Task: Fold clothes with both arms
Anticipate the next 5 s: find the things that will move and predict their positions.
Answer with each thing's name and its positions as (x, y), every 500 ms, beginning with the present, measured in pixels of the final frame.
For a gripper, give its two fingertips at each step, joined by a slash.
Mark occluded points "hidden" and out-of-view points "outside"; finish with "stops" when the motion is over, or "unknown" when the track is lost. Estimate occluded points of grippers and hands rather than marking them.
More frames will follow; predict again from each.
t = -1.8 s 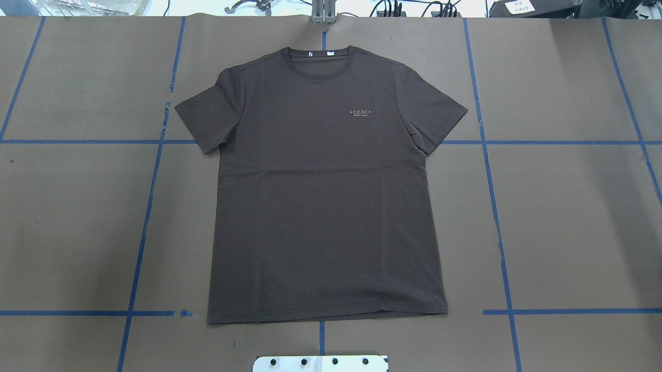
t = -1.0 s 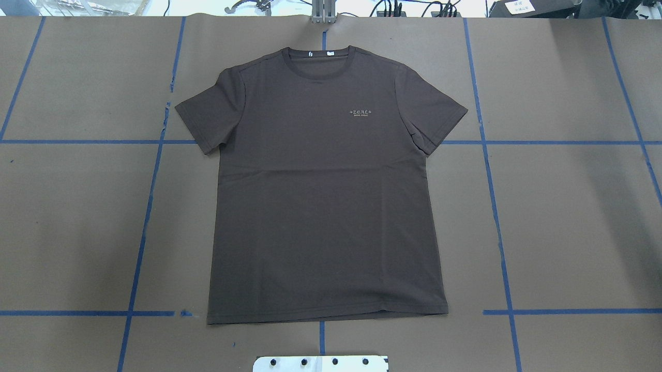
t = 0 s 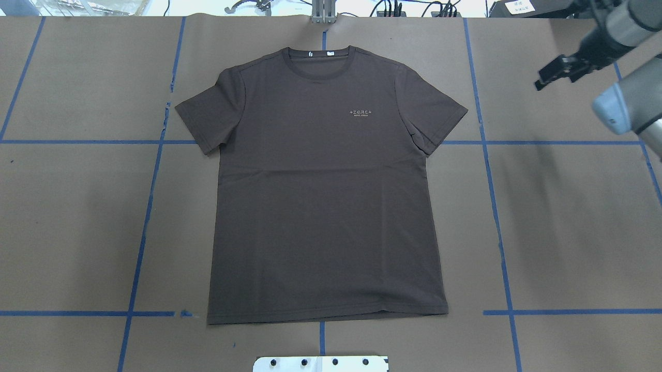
robot's right gripper: (542, 88)/(574, 80) (459, 89)/(491, 84) (451, 100)/(482, 95) (448, 108)/(479, 103) (449, 112)/(478, 107) (452, 112)/(470, 109) (458, 111)/(460, 111) (443, 101)/(444, 100) (405, 98)/(405, 98) (375, 111)/(376, 111) (371, 113)/(372, 113)

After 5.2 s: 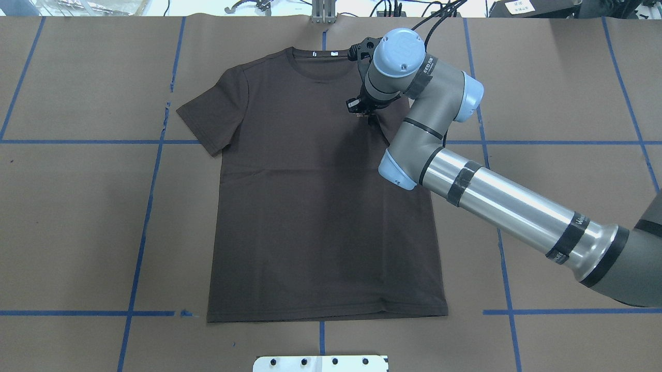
robot's left gripper: outside outside outside outside/(33, 65) (119, 83)/(155, 84) (168, 90)/(201, 91) (170, 94)/(200, 94) (167, 98)/(198, 98) (170, 104)/(200, 103) (172, 108)/(200, 106) (174, 108)/(198, 107)
robot's right gripper: (368, 111)/(369, 111) (361, 105)/(362, 105) (352, 105)/(367, 101) (346, 104)/(380, 97) (400, 96)/(438, 94) (445, 96)/(486, 95) (441, 100)/(482, 100) (439, 104)/(479, 103) stops

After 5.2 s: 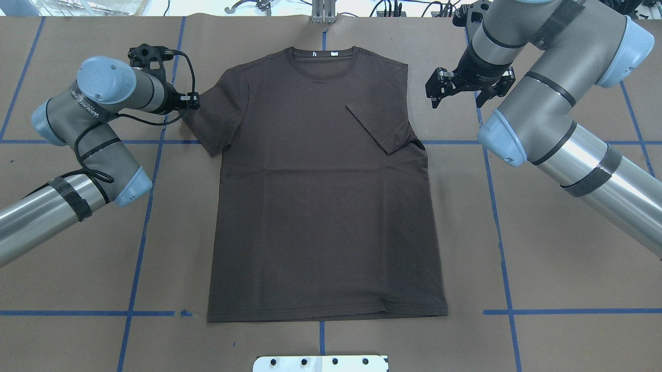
robot's left gripper: (178, 107)/(197, 106) (182, 109)/(191, 109) (183, 110)/(191, 110) (191, 109)/(192, 109) (216, 104)/(217, 103) (278, 97)/(279, 97) (289, 106)/(291, 106) (286, 111)/(310, 104) (236, 140)/(273, 134) (197, 156)/(237, 153) (195, 158)/(236, 156)
robot's right gripper: (435, 105)/(476, 105) (436, 106)/(477, 105) (437, 107)/(477, 106) (438, 108)/(478, 107) (439, 108)/(480, 107) (440, 110)/(480, 109) (440, 112)/(480, 111) (439, 114)/(479, 113) (429, 134)/(469, 139) (429, 220)/(470, 229) (407, 278)/(448, 288)

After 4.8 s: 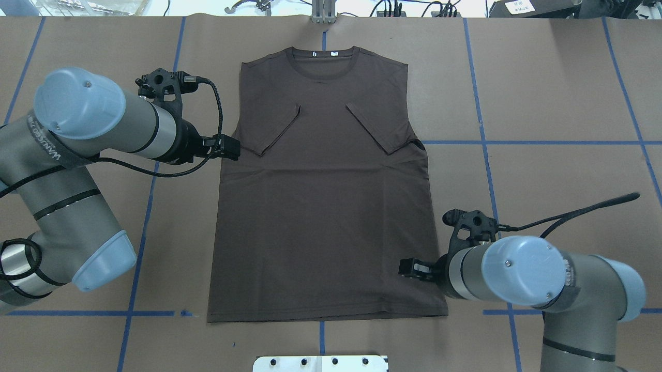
robot's right gripper: (411, 267)/(452, 277) (408, 284)/(449, 293) (418, 290)/(458, 299) (422, 293)/(462, 303) (424, 297)/(456, 305) (440, 303)/(440, 303) (440, 303)/(440, 303) (439, 306)/(439, 306) (433, 301)/(453, 306) (436, 293)/(476, 303) (426, 302)/(466, 312)

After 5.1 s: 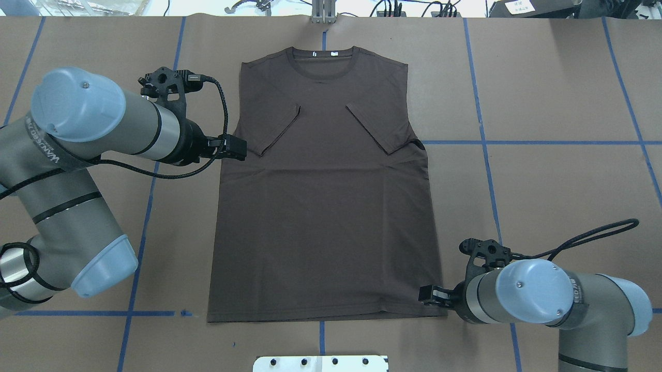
robot's left gripper: (201, 157)/(243, 155) (201, 157)/(242, 155) (201, 157)/(242, 155) (201, 157)/(243, 155) (201, 157)/(243, 155) (203, 161)/(244, 159) (214, 234)/(255, 223) (212, 314)/(252, 296) (201, 327)/(241, 309) (197, 326)/(236, 309) (197, 325)/(234, 308)
robot's right gripper: (425, 302)/(465, 313) (425, 304)/(465, 315) (426, 306)/(461, 315) (440, 311)/(443, 312) (441, 310)/(442, 311) (436, 305)/(437, 305) (429, 296)/(430, 297) (429, 292)/(430, 292) (428, 290)/(429, 290) stops

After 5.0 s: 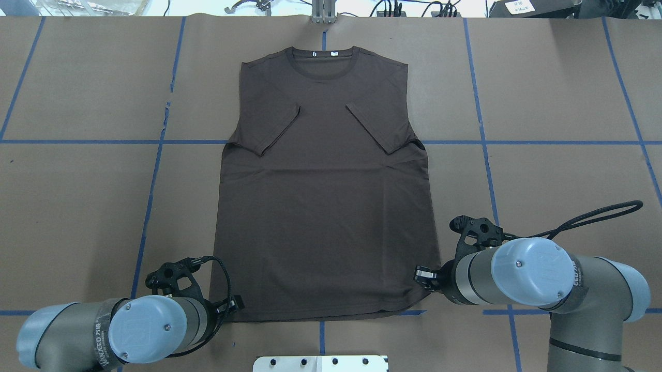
dark grey t-shirt: (325, 191) (325, 191) (325, 191) (325, 191) (325, 192) (325, 213) (326, 234) (325, 230) (324, 205) (323, 183) (323, 169)
robot's left gripper: (197, 325)/(234, 308) (201, 324)/(232, 309) (212, 318)/(223, 313) (218, 316)/(219, 316) (218, 318)/(218, 317) (210, 336)/(211, 335) outside (203, 356)/(204, 355) (193, 260)/(193, 260) (202, 194)/(203, 194) (199, 144)/(200, 143)
robot's right gripper: (429, 286)/(430, 286) (429, 284)/(430, 285) (430, 284)/(431, 284) (430, 283)/(431, 283) (431, 290)/(432, 291) (440, 333)/(441, 334) (455, 356)/(456, 356) (454, 327)/(455, 327) (445, 257)/(446, 257) (440, 184)/(441, 184) (438, 138)/(439, 139)

